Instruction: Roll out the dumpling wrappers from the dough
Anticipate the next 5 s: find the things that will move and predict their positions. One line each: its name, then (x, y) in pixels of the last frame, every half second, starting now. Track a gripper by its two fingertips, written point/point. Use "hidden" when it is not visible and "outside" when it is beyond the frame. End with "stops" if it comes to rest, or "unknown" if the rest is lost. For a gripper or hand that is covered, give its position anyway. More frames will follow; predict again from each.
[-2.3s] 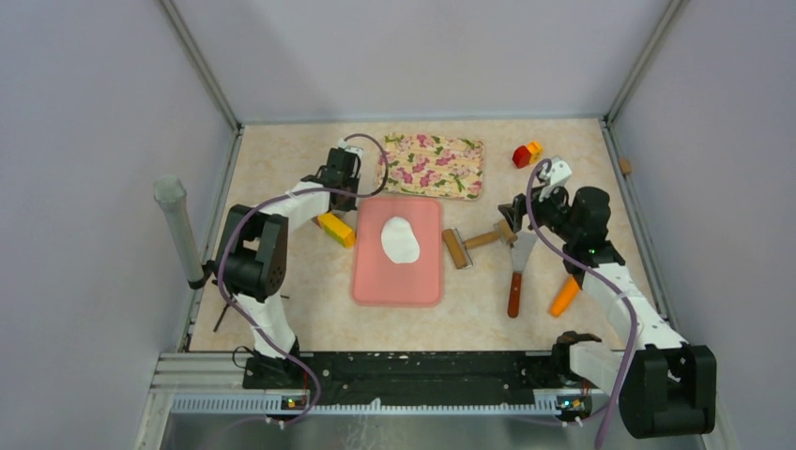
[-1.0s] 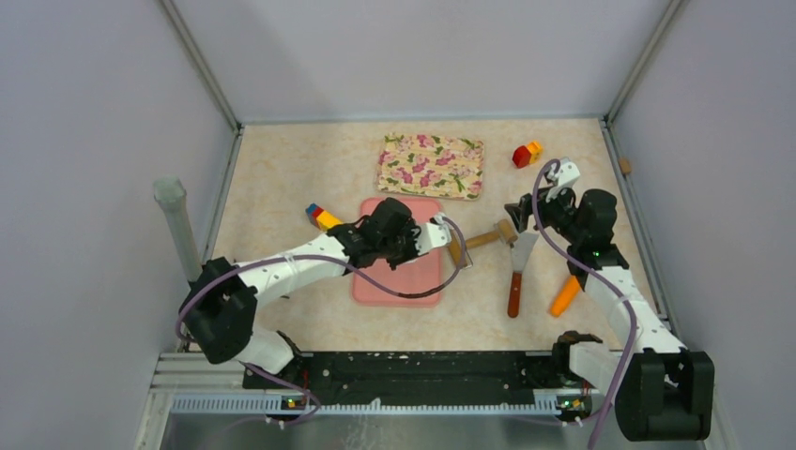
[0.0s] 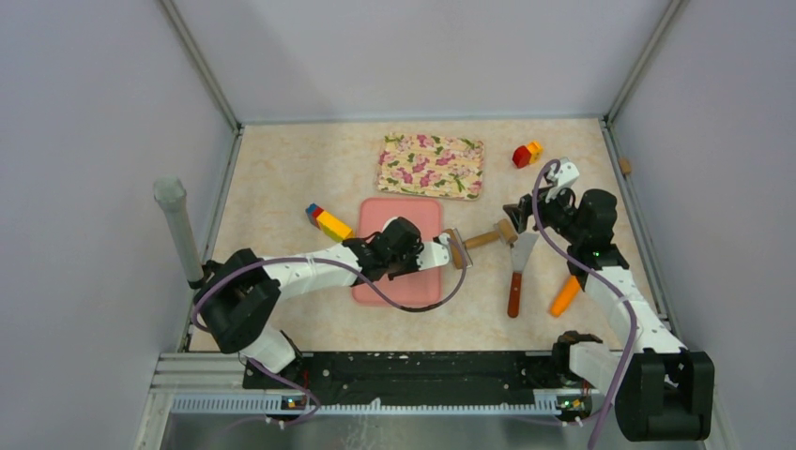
robot's left gripper: (405, 260)/(405, 260) (406, 258)/(406, 258) (408, 258)/(408, 258) (410, 259)/(410, 259) (410, 256)/(410, 257) (408, 249)/(411, 264) (404, 226)/(414, 254) (387, 221)/(387, 221) (395, 229)/(395, 229) (398, 237)/(398, 237) (397, 240)/(397, 240)
robot's right gripper: (506, 205)/(533, 191) (505, 205)/(532, 191) (505, 205)/(532, 191) (505, 205)/(531, 191) (505, 205)/(531, 191) (505, 205)/(531, 191) (499, 207)/(521, 195) (435, 197)/(435, 197) (410, 222)/(410, 222) (405, 233)/(406, 233) (408, 243)/(408, 242)

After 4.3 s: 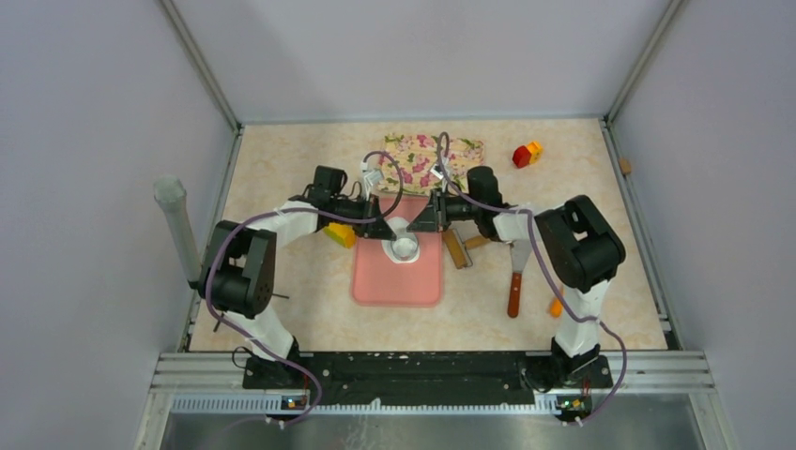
robot's left gripper: (397, 237)/(397, 237) (398, 240)/(398, 240) (398, 241)/(398, 241) (399, 241)/(399, 241) (400, 238)/(400, 238) (402, 237)/(402, 237) (403, 237)/(403, 237) (402, 239)/(402, 239) (403, 234)/(403, 234) (404, 235)/(404, 235) (372, 217)/(377, 218)

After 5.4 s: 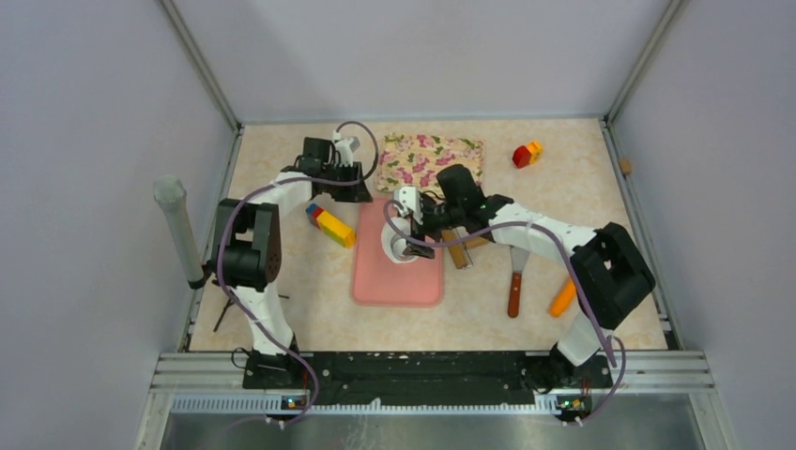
yellow toy block with red and blue end: (331, 225) (330, 225) (330, 226) (327, 229) (310, 246) stops
robot's left gripper: (365, 200)/(372, 200) (367, 202)/(376, 202) (357, 207)/(369, 207) (344, 214)/(357, 215) (328, 229)/(340, 231) (343, 214)/(356, 213) (357, 209)/(362, 209) (363, 207)/(363, 207) stops

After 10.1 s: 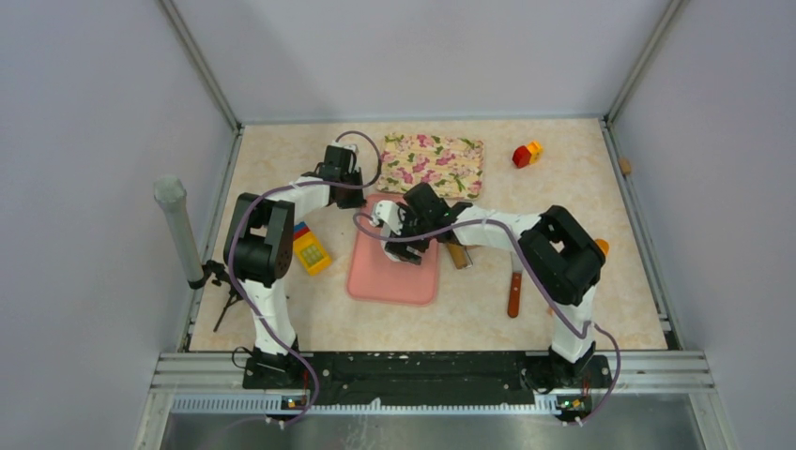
metal scraper with wooden handle: (517, 273) (517, 273) (517, 273) (519, 274) (527, 276) (539, 260) (545, 244) (537, 230) (529, 216) (515, 212) (500, 217)
robot's left gripper: (365, 205)/(365, 205) (362, 204)/(375, 202) (358, 207)/(372, 205) (345, 190)/(367, 187) (331, 169)/(357, 167) (325, 164)/(352, 163) (326, 169)/(353, 168) (342, 172)/(369, 172) (419, 161)/(445, 169) (459, 186)/(481, 193) (469, 196)/(488, 199)
robot's right gripper: (402, 258)/(408, 232) (429, 245)/(441, 216) (500, 262)/(521, 241) (511, 275)/(531, 257) (517, 279)/(534, 266) (535, 265)/(541, 262) (541, 236)/(548, 233) (536, 226)/(542, 224) (529, 215)/(535, 212) (514, 215)/(519, 210) (495, 221)/(499, 215)

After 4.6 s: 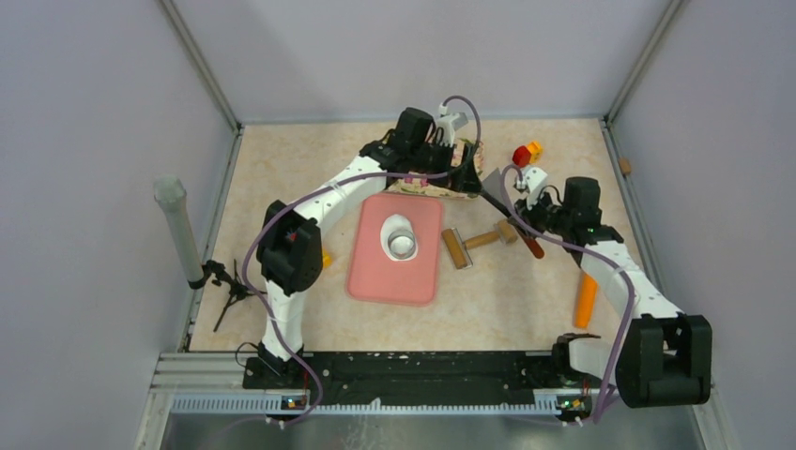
metal scraper with wooden handle: (511, 213) (496, 219) (491, 220) (480, 221) (471, 219) (470, 218) (470, 220) (477, 229) (468, 247) (462, 253) (461, 250)
robot's left gripper: (462, 185)/(484, 191) (474, 202)/(486, 204) (480, 206)/(480, 206) (469, 209)/(469, 209) (458, 204)/(458, 204) (456, 203)/(456, 203) (446, 199)/(458, 200) (415, 138)/(437, 141) (452, 189)/(472, 201) (469, 222)/(485, 237) (472, 236)/(483, 249)
robot's right gripper: (509, 218)/(513, 213) (491, 223)/(495, 218) (490, 227)/(494, 221) (487, 243)/(501, 219) (486, 259)/(498, 233) (484, 249)/(489, 239) (490, 242)/(493, 237) (522, 235)/(523, 228) (511, 245)/(510, 238) stops

